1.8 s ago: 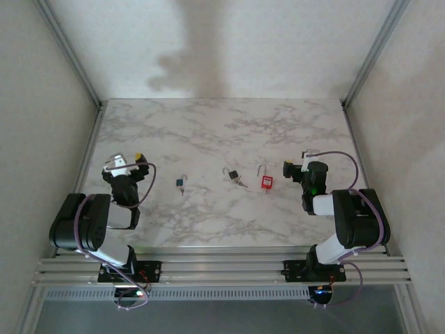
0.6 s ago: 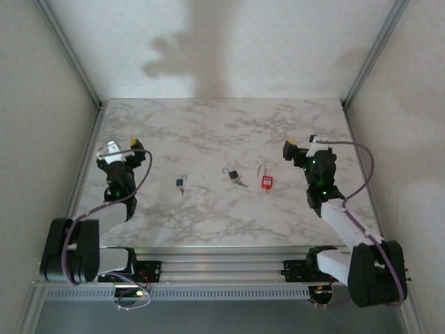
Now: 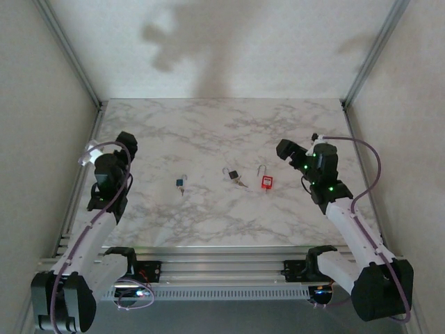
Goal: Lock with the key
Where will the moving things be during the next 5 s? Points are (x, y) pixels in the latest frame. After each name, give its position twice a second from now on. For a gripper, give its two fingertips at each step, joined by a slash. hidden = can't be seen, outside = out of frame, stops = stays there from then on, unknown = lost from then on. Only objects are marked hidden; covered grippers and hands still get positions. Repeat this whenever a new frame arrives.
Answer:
robot's left gripper: (112, 153)/(124, 134) (137, 171)/(156, 157) (150, 182)/(173, 172) (160, 176)/(183, 170) (166, 187)/(188, 184) (166, 184)/(184, 183) (168, 183)/(183, 182) (170, 184)/(182, 183) (173, 183)/(181, 182) stops
robot's right gripper: (282, 143)/(301, 153) (265, 157)/(287, 163) (258, 165)/(281, 169) (255, 168)/(277, 171) (254, 170)/(276, 173) (252, 172)/(274, 174) stops

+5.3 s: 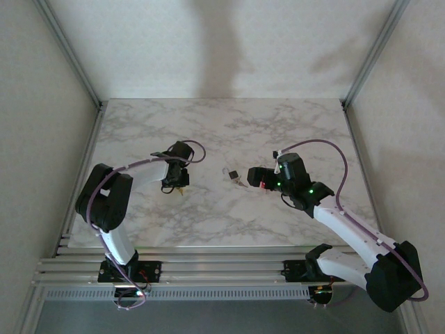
blue padlock with keys: (181, 184) (181, 184) (182, 185) (188, 185) (196, 186) (209, 190) (216, 191) (220, 189) (222, 189) stops
robot's left gripper: (175, 183)/(180, 182) (176, 183)/(180, 182) (179, 183)/(183, 183) (184, 187)/(189, 187) (194, 190)/(198, 189) (208, 193)/(212, 192) (214, 194)/(218, 193) (219, 191)/(222, 191) stops
robot's right gripper: (251, 173)/(273, 176) (251, 173)/(273, 176) (251, 174)/(273, 176) (245, 177)/(267, 179) (235, 182)/(252, 185) (229, 184)/(238, 187) (225, 185)/(231, 188) (225, 185)/(229, 187) (225, 185)/(228, 186) stops

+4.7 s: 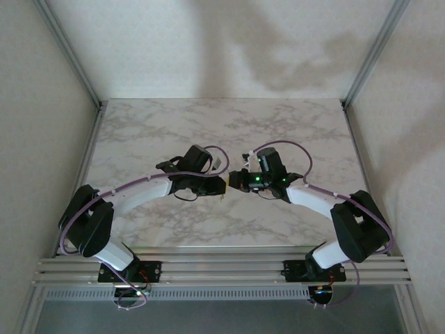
blue padlock with keys: (223, 189) (224, 189) (227, 190) (226, 191) (225, 193) (226, 193) (225, 192) (225, 191) (225, 192) (225, 195) (224, 198)
robot's left gripper: (221, 191)/(225, 190) (222, 191)/(225, 190) (217, 193)/(228, 192) (222, 195)/(228, 194) (223, 196)/(228, 196) (223, 201)/(229, 201) (221, 197)/(227, 197) (221, 194)/(225, 194) (223, 194)/(224, 195) (222, 198)/(223, 198) (224, 203)/(225, 203)

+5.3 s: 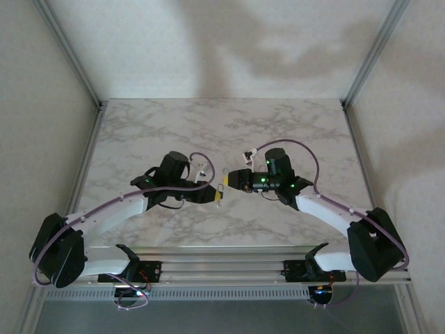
robot's left gripper: (218, 196)/(218, 196) (216, 198)/(216, 198) (217, 200)/(217, 200) (217, 201)/(217, 201) (217, 201)/(217, 201) (217, 201)/(217, 201) (216, 200)/(217, 200) (216, 199)/(216, 199) (214, 199)/(214, 199) (211, 195)/(211, 195) (208, 192)/(208, 192)
robot's right gripper: (224, 181)/(227, 182) (224, 179)/(227, 180) (219, 186)/(221, 186) (218, 188)/(219, 188) (218, 187)/(218, 187) (218, 185)/(218, 185) (216, 184)/(217, 184) (215, 184)/(215, 184) (213, 184)/(213, 184) (211, 182)/(211, 182) (208, 180)/(208, 180)

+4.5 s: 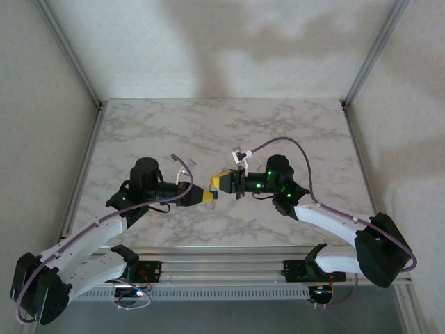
robot's left gripper: (211, 195)/(211, 195) (208, 192)/(208, 193) (207, 193)/(207, 193) (206, 191)/(206, 191) (206, 191)/(207, 191) (205, 182)/(205, 184) (208, 188)/(210, 192) (212, 197)/(219, 200) (215, 194)/(222, 196) (218, 196)/(222, 198) (218, 197)/(222, 198)
robot's right gripper: (211, 182)/(211, 182) (208, 180)/(208, 180) (207, 181)/(207, 181) (206, 184)/(207, 183) (207, 183)/(207, 183) (206, 199)/(206, 199) (219, 187)/(219, 187) stops

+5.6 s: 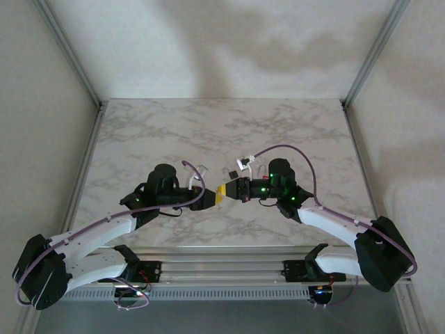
blue padlock with keys: (219, 198) (218, 198) (217, 198) (216, 198) (216, 197) (216, 197) (217, 197) (217, 198) (217, 198) (214, 195) (208, 188)
robot's left gripper: (219, 198)/(221, 198) (218, 199)/(220, 200) (216, 200)/(219, 201) (213, 201)/(217, 202) (213, 196)/(215, 197) (208, 198)/(212, 200) (209, 196)/(215, 197) (213, 196)/(218, 197) (215, 198)/(218, 198) (216, 198)/(216, 198) (205, 187)/(206, 187)

